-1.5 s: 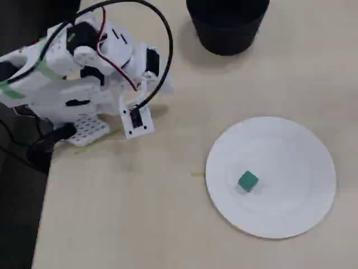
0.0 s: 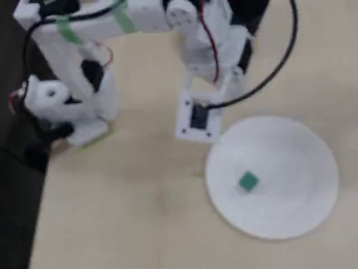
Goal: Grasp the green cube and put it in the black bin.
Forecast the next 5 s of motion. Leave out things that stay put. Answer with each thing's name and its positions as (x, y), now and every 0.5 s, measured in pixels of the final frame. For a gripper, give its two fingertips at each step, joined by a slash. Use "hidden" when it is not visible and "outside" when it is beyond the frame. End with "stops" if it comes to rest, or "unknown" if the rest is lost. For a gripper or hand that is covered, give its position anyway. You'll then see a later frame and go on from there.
white robot gripper: (237, 98)/(242, 95) (256, 137)/(262, 133) (246, 166)/(252, 161) (246, 189)/(254, 181) (242, 186)/(259, 173) (241, 187)/(260, 173) (240, 186)/(256, 173) outside outside outside outside

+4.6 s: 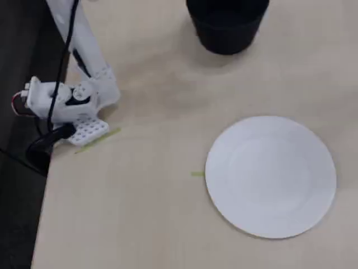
white robot gripper: outside outside outside (229, 66)/(238, 59) (192, 77)/(192, 71) (191, 91)/(190, 86) (190, 97)/(189, 91) stops

